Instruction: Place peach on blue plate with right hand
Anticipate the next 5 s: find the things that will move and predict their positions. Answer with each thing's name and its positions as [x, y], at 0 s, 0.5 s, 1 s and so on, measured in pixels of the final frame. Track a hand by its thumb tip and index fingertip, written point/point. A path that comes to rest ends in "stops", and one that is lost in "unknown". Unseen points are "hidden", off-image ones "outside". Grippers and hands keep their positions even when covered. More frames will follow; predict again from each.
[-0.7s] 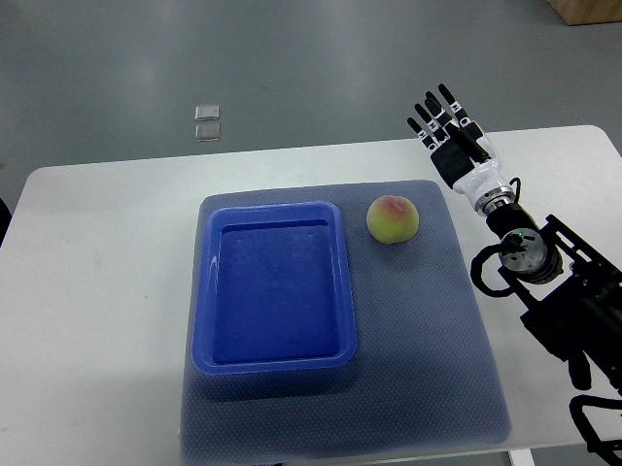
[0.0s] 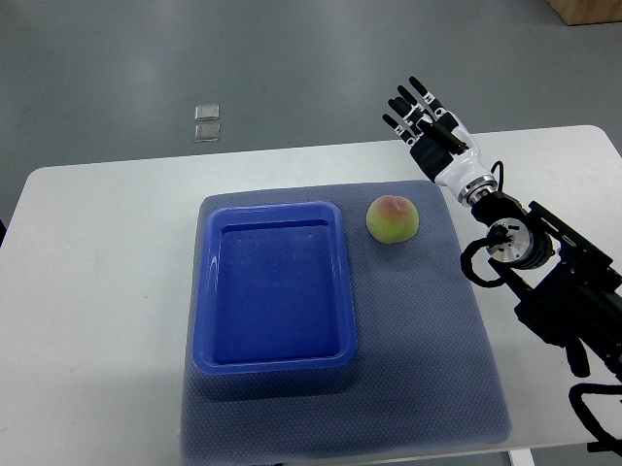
yellow-red peach: [393, 219] [393, 219] [393, 219] [393, 219] [393, 219] [340, 192] [274, 158] [267, 216] [276, 261] [277, 274] [272, 289]
right robot hand: [434, 115]/[412, 79] [421, 162]/[384, 125] [407, 210]/[356, 171] [406, 232]/[361, 191] [397, 241]/[366, 210] [348, 218]/[313, 188] [289, 188]/[245, 156] [278, 241]/[240, 211] [285, 286]/[249, 256] [289, 297]/[245, 263] [246, 257]/[190, 204]

